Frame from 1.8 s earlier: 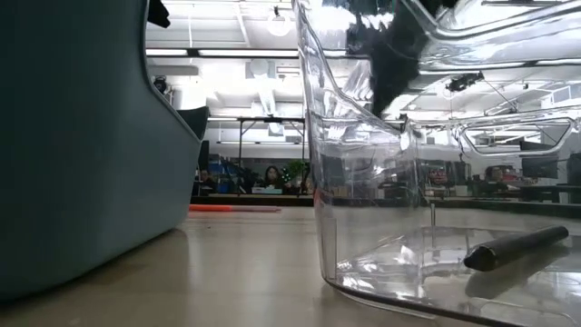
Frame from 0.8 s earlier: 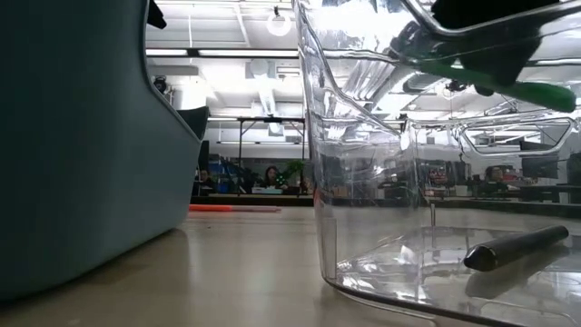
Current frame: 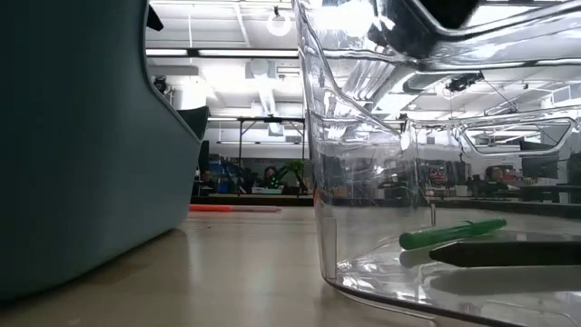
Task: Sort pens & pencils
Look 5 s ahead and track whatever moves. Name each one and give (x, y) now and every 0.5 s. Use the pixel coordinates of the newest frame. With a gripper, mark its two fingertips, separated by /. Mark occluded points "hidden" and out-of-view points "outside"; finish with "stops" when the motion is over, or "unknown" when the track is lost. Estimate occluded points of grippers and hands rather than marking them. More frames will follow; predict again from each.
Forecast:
orange pen: (198, 208) (198, 208) (198, 208) (198, 208) (198, 208) (199, 204) (201, 192) (203, 181) hidden hidden hidden
robot's left gripper: (166, 28)/(161, 22) (183, 82)/(179, 78) (197, 144)/(193, 142) (182, 180)/(178, 179) (177, 193)/(174, 194) (180, 200)/(177, 200) (178, 205)/(175, 205) (180, 190)/(179, 189) (211, 101)/(210, 99) outside outside
robot's right gripper: (442, 54)/(418, 76) (318, 35)/(317, 43) (340, 44)/(341, 48) (345, 45)/(346, 48) (345, 45)/(346, 48) (344, 45)/(346, 48) (344, 45)/(346, 48) (338, 41)/(340, 45) (313, 16)/(315, 25) outside outside

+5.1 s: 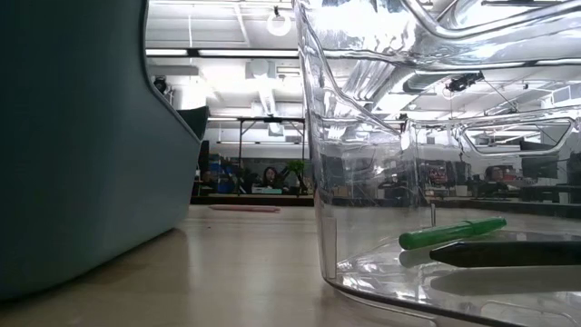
orange pen: hidden hidden hidden hidden hidden hidden hidden (449, 15) (521, 76) (537, 204) (465, 234)
robot's left gripper: outside outside outside outside outside outside (233, 25)/(232, 18) (220, 34)/(216, 27) (215, 37)/(209, 30) (212, 41)/(206, 36) (218, 98)/(212, 95)
robot's right gripper: outside outside outside outside outside outside outside outside (481, 48)/(479, 49) (511, 47)/(482, 70) outside/(349, 14)

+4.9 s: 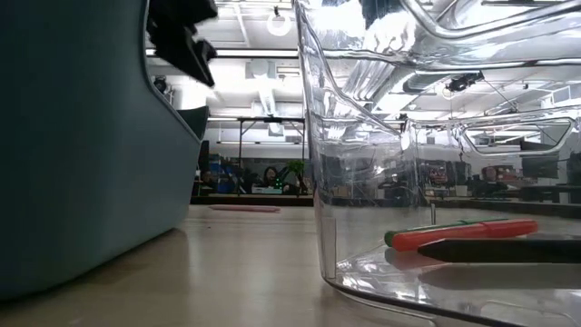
teal bin: (83, 141) (83, 141) (95, 139) (91, 134) (84, 131) stops
robot's left gripper: (215, 83)/(209, 81) (220, 155)/(214, 155) (249, 159)/(244, 159) (252, 156)/(246, 155) (252, 157)/(247, 155) (264, 149)/(258, 148) (257, 179)/(253, 178) (258, 176)/(255, 174) (248, 183)/(245, 181) (249, 190)/(246, 189) (254, 189)/(251, 188)
robot's right gripper: (373, 19)/(370, 35) outside (319, 7)/(324, 17) (322, 5)/(326, 15) (322, 8)/(326, 17) (322, 7)/(326, 17) (331, 6)/(333, 16) (340, 3)/(341, 13) stops

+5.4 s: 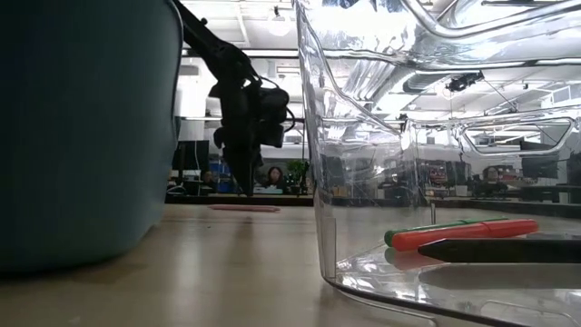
robot's left gripper: (254, 188)/(252, 186) (243, 198)/(241, 195) (241, 202)/(239, 200) (241, 203)/(240, 202) (240, 196)/(240, 196) (250, 174)/(250, 174) (244, 180)/(241, 179) (247, 193)/(240, 193) (253, 194)/(249, 194) (251, 204)/(247, 204) (249, 208)/(248, 208)

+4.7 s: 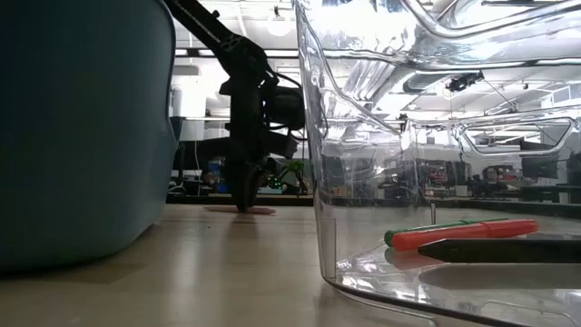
pink pen: (241, 210) (239, 208) (241, 189) (252, 138) hidden hidden hidden hidden hidden hidden hidden
robot's left gripper: (252, 204)/(248, 204) (248, 210)/(247, 210) (250, 187)/(248, 187) (263, 115)/(262, 115) outside outside outside outside outside outside outside
robot's right gripper: outside/(343, 7) outside/(344, 8) outside/(344, 7) outside outside outside outside outside outside outside outside

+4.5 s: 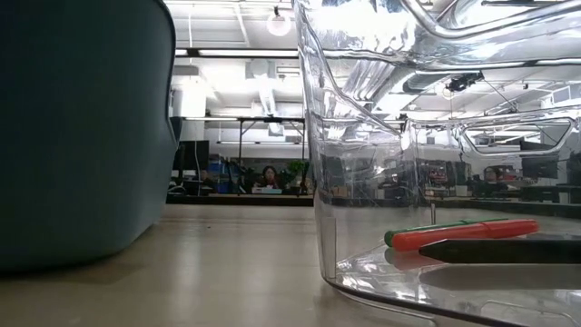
pink pen: hidden hidden hidden hidden (537, 31) (528, 104) (516, 194) (515, 251) (528, 254) stops
robot's left gripper: outside outside outside outside outside outside outside outside outside outside (163, 17)/(151, 8)
robot's right gripper: outside outside outside outside (484, 12)/(481, 15) (511, 43)/(507, 46) (516, 23)/(480, 51) (465, 4)/(445, 35) outside outside outside

